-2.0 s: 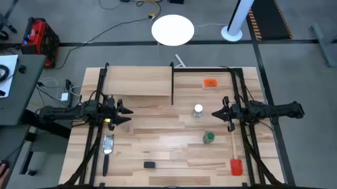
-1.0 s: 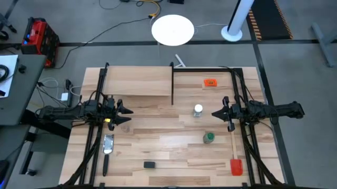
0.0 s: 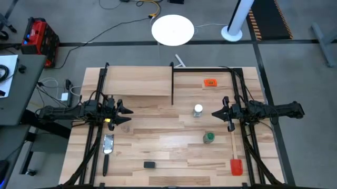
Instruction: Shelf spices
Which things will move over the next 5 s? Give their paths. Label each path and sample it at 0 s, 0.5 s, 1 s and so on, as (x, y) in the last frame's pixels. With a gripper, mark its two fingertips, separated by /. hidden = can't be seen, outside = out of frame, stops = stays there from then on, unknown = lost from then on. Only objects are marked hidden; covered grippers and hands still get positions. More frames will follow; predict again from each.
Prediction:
robot's left gripper: (134, 113)/(132, 119) (134, 113)/(132, 119) (132, 111)/(130, 117) (125, 102)/(124, 110) (138, 100)/(137, 109) (142, 101)/(141, 109) (140, 115)/(137, 123) (140, 116)/(137, 125) (141, 114)/(138, 122) (136, 131)/(132, 138) (126, 125)/(125, 130)
robot's right gripper: (211, 115)/(211, 114) (211, 115)/(211, 114) (211, 115)/(211, 114) (216, 110)/(216, 109) (212, 109)/(212, 108) (199, 115)/(199, 114) (193, 118)/(193, 117) (192, 125)/(192, 124) (192, 125)/(192, 124) (194, 131)/(194, 130) (195, 134)/(195, 133)

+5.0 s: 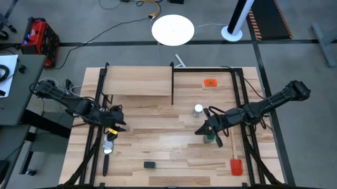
robot's left gripper: (126, 125)/(125, 130) (124, 128)/(124, 133) (124, 126)/(124, 132) (122, 127)/(122, 135) (122, 124)/(122, 132) (123, 123)/(124, 131) (124, 123)/(125, 131) (125, 123)/(125, 131) (126, 125)/(126, 133) (127, 126)/(127, 133) (128, 133)/(128, 138)

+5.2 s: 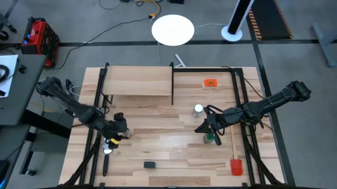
small clear spice jar: (126, 132) (118, 104) (116, 93) (122, 91) (127, 89) (131, 87) (133, 85) stops
robot's left gripper: (129, 131)/(128, 137) (115, 93)/(118, 99) (116, 91)/(118, 96) (122, 91)/(123, 96) (128, 87)/(127, 92) (133, 85)/(132, 90) (135, 83)/(134, 89) (134, 81)/(133, 89) (132, 80)/(132, 88) (130, 107)/(125, 115) (132, 126)/(128, 133)
robot's right gripper: (195, 132)/(195, 131) (195, 132)/(195, 131) (194, 130)/(194, 129) (195, 130)/(194, 130) (195, 130)/(194, 130) (195, 130)/(194, 130) (195, 130)/(194, 130) (195, 130)/(194, 130) (195, 130)/(194, 130) (193, 126)/(193, 125) (192, 122)/(192, 122)

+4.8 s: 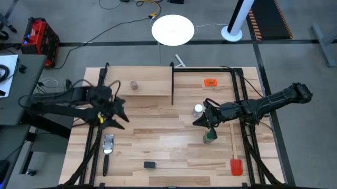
robot's left gripper: (129, 123)/(125, 129) (134, 127)/(132, 135) (129, 118)/(128, 126) (132, 125)/(129, 133) (132, 128)/(130, 136) (134, 142)/(131, 149) (140, 153)/(136, 161) (146, 160)/(143, 168) (148, 163)/(146, 173) (148, 157)/(146, 169) (149, 157)/(147, 170)
robot's right gripper: (193, 124)/(193, 123) (193, 116)/(193, 116) (195, 114)/(195, 113) (196, 113)/(196, 112) (196, 120)/(196, 114) (197, 125)/(197, 118) (197, 130)/(196, 123) (203, 142)/(201, 136) stops

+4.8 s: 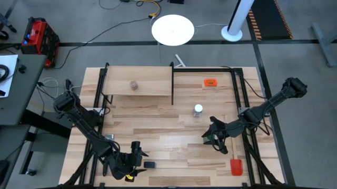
black spice tin: (150, 165) (150, 165) (150, 165) (150, 155) (151, 146) (152, 130) (154, 114) (155, 108) (157, 104) (157, 97) (157, 90)
robot's left gripper: (148, 157)/(146, 169) (149, 158)/(147, 171) (152, 159)/(150, 171) (151, 163)/(150, 167) (149, 149)/(148, 153) (150, 122)/(151, 126) (152, 112)/(153, 116) (156, 108)/(157, 112) (158, 102)/(158, 106) (158, 103)/(159, 107) (151, 97)/(155, 107)
robot's right gripper: (203, 144)/(202, 137) (204, 144)/(202, 137) (204, 144)/(202, 137) (203, 143)/(202, 137) (197, 135)/(196, 128) (183, 128)/(182, 120) (166, 119)/(165, 109) (161, 112)/(158, 101) (160, 111)/(157, 100) (159, 108)/(157, 103) (160, 94)/(159, 89)

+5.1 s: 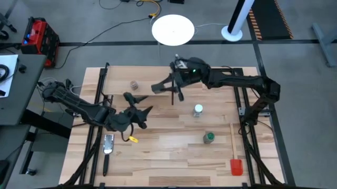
black spice tin: (157, 88) (153, 86) (151, 84) (159, 81) (164, 83) (163, 86) stops
robot's left gripper: (148, 96)/(152, 105) (135, 90)/(142, 100) (132, 89)/(139, 97) (130, 89)/(138, 97) (129, 88)/(137, 96) (129, 88)/(137, 96) (129, 88)/(137, 96) (129, 88)/(137, 96) (135, 95)/(141, 104) (138, 99)/(143, 109) (139, 101)/(143, 111)
robot's right gripper: (160, 89)/(159, 85) (154, 85)/(153, 81) (153, 84)/(152, 80) (159, 82)/(159, 79) (165, 84)/(165, 80) (165, 87)/(165, 83) (165, 89)/(166, 80) (169, 88)/(170, 78) (189, 98)/(188, 88) (198, 112)/(198, 102) (199, 113)/(201, 104)

